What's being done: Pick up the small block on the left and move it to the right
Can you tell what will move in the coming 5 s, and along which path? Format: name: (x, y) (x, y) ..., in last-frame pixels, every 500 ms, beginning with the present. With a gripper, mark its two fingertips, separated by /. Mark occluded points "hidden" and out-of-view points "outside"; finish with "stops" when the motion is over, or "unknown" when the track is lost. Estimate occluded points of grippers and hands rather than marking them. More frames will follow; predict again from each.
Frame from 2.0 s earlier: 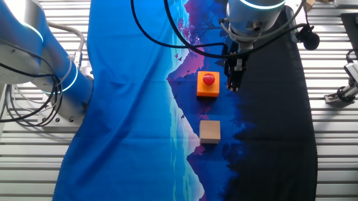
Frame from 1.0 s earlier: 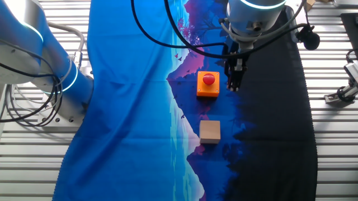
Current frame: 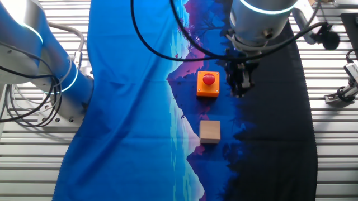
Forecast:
black robot gripper: (237, 95)/(230, 78) (229, 114)/(221, 96) (228, 123)/(220, 105) (230, 127)/(224, 108) (231, 132)/(227, 111) (230, 134)/(227, 112) (231, 132)/(227, 111) (231, 130)/(227, 110) (234, 125)/(228, 110) (233, 121)/(228, 109) (230, 117)/(225, 106)

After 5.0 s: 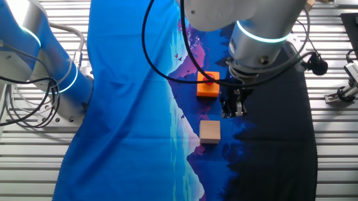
small wooden block: (210, 132) (210, 132) (210, 132) (210, 132) (210, 132) (210, 132) (210, 132) (210, 132) (210, 132) (209, 128) (209, 121)
black robot gripper: (230, 117)/(225, 106) (231, 119)/(225, 107) (234, 129)/(228, 115) (235, 136)/(229, 120) (232, 140)/(227, 121) (226, 146)/(223, 124) (222, 147)/(220, 123) (219, 147)/(218, 122) (217, 141)/(216, 124) (216, 136)/(215, 121) (216, 130)/(215, 114)

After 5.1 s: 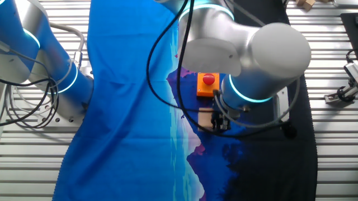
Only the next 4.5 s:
small wooden block: (209, 119) (206, 112) (215, 104) (228, 94) (240, 84) (246, 87) (250, 93) (253, 98) stops
black robot gripper: (216, 128)/(215, 113) (214, 120)/(213, 105) (225, 116)/(225, 99) (237, 106)/(238, 89) (249, 96)/(251, 79) (252, 95)/(253, 79) (252, 97)/(253, 82) (252, 99)/(252, 85) (252, 97)/(251, 84) (255, 93)/(250, 82)

